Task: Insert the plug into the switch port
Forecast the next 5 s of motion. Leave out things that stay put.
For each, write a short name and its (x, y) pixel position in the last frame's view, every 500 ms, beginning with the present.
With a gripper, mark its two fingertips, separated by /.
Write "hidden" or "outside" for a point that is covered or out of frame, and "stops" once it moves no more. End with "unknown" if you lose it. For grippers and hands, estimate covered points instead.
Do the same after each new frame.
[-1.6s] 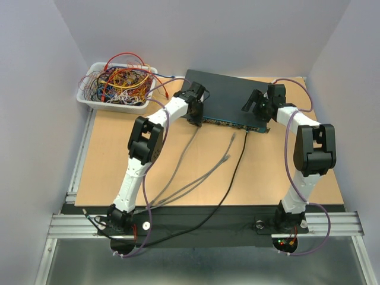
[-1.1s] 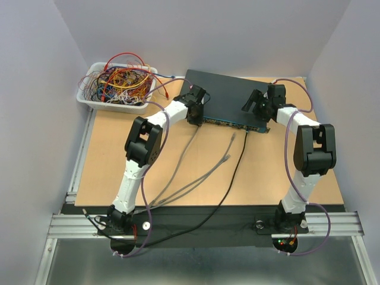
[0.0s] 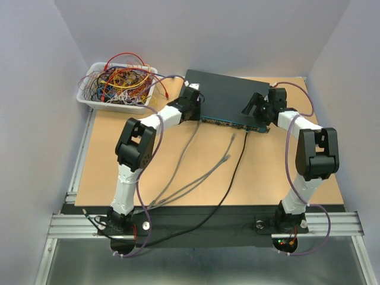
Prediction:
grey ethernet cable: (202, 176) (202, 176) (202, 176) (202, 176) (202, 176) (202, 176) (202, 176) (196, 173) (193, 153) (196, 163) (197, 162)
robot's left gripper: (192, 115)/(197, 116) (171, 81)/(177, 80) (203, 118)/(208, 119) (226, 128)/(230, 129) (233, 131)/(236, 132) (232, 137)/(235, 139) (230, 139)/(232, 140) (225, 140)/(225, 140) (223, 111)/(223, 111) (228, 124)/(228, 124) (230, 122)/(230, 122)
robot's right gripper: (242, 113)/(256, 120) (244, 119)/(257, 126) (250, 116)/(265, 124) (251, 124)/(266, 131) (251, 124)/(266, 131) (250, 124)/(266, 131) (251, 124)/(266, 131) (248, 122)/(262, 128) (240, 112)/(247, 112) (243, 111)/(245, 107) (241, 114)/(241, 110)

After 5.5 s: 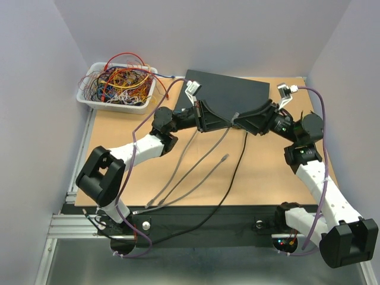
grey ethernet cable: (197, 163) (197, 163) (196, 162) (195, 163) (195, 165) (195, 168) (196, 164) (202, 167) (204, 167) (207, 168) (209, 168)
robot's left gripper: (232, 123)/(232, 123) (233, 124)/(233, 124) (225, 112)/(228, 112) (225, 122)/(229, 124) (229, 128)/(232, 129) (232, 131)/(232, 131) (229, 130)/(229, 130) (225, 123)/(225, 123) (226, 125)/(226, 125) (228, 127)/(228, 127) (230, 128)/(230, 128)

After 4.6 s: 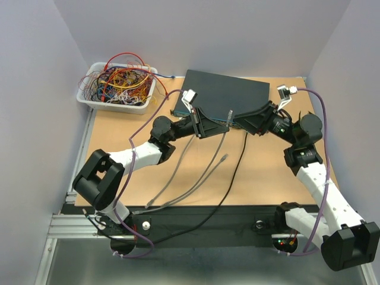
grey ethernet cable: (208, 168) (209, 168) (210, 167) (211, 166) (219, 167) (233, 174) (237, 181) (233, 178) (232, 178) (232, 176) (233, 175)
robot's left gripper: (229, 128)/(229, 128) (231, 128)/(231, 128) (231, 126)/(231, 126) (233, 125)/(233, 125) (232, 130)/(233, 131) (214, 123)/(219, 123) (199, 88)/(203, 88) (183, 87)/(188, 86) (182, 87)/(187, 87) (185, 96)/(189, 96) (182, 95)/(185, 95)
robot's right gripper: (233, 117)/(235, 115) (229, 118)/(230, 116) (228, 120)/(229, 118) (229, 119)/(229, 118) (241, 118)/(242, 118) (258, 132)/(259, 133) (261, 147)/(262, 147) (256, 141)/(257, 141) (251, 141)/(252, 141) (253, 136)/(254, 136) (253, 138)/(254, 138)

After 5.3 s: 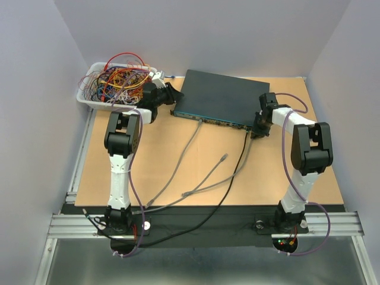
grey ethernet cable: (233, 175) (233, 175) (233, 174) (233, 173) (233, 174) (233, 174) (233, 173) (233, 173) (234, 172) (237, 170) (239, 170)
black cable: (193, 229) (193, 229) (193, 229) (193, 229) (193, 229) (193, 229) (193, 229) (193, 229) (193, 227) (194, 222) (194, 220)
robot's right gripper: (253, 137)/(254, 137) (250, 136)/(251, 136) (251, 136)/(252, 136) (252, 134)/(253, 135) (252, 135)/(253, 136) (252, 136)/(253, 137) (252, 135)/(253, 135) (253, 134)/(254, 135) (254, 134)/(255, 134) (258, 130)/(259, 130) (255, 122)/(266, 125)

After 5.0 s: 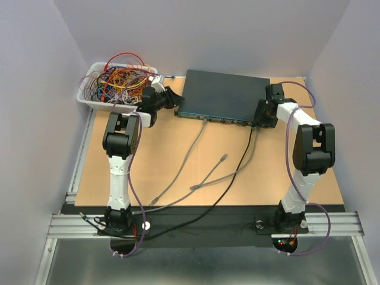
grey ethernet cable: (239, 170) (239, 170) (239, 170) (239, 170) (239, 170) (239, 170) (239, 170) (239, 170) (243, 174) (246, 176) (246, 176)
grey ethernet cable: (187, 195) (187, 195) (187, 195) (187, 195) (187, 195) (187, 195) (187, 195) (187, 195) (191, 178) (195, 172) (198, 173)
robot's left gripper: (181, 99)/(184, 98) (192, 99)/(196, 99) (219, 144)/(222, 146) (221, 153)/(225, 157) (221, 152)/(226, 156) (224, 154)/(229, 158) (223, 158)/(227, 162) (228, 158)/(228, 158) (216, 127)/(216, 127) (217, 121)/(217, 121) (220, 124)/(220, 124)
robot's right gripper: (255, 123)/(266, 126) (257, 117)/(268, 122) (253, 122)/(266, 127) (253, 126)/(266, 131) (253, 126)/(266, 131) (253, 126)/(266, 131) (253, 126)/(266, 131) (253, 127)/(266, 132) (250, 118)/(263, 122) (241, 117)/(246, 115) (237, 123)/(239, 121)

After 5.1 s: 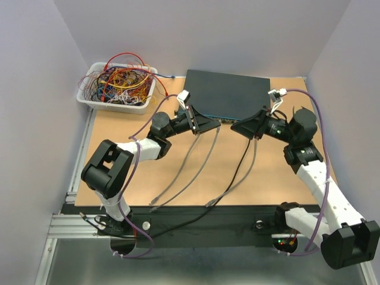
grey ethernet cable: (199, 172) (201, 170) (202, 169) (203, 169) (204, 170) (206, 171) (209, 173) (224, 170) (231, 178) (233, 175) (234, 173)
robot's left gripper: (220, 123)/(220, 123) (221, 120)/(221, 120) (222, 119)/(222, 119) (222, 119)/(222, 119) (223, 120)/(223, 120) (224, 120)/(224, 120) (224, 121)/(224, 121) (217, 113)/(219, 116) (204, 113)/(210, 115) (196, 100)/(202, 100) (191, 95)/(197, 95)
robot's right gripper: (231, 127)/(232, 125) (221, 128)/(223, 127) (219, 129)/(221, 128) (220, 130)/(222, 128) (219, 130)/(220, 128) (219, 128)/(220, 127) (221, 127)/(222, 127) (252, 122)/(254, 122) (264, 143)/(265, 143) (261, 137)/(263, 137) (260, 134)/(261, 135)

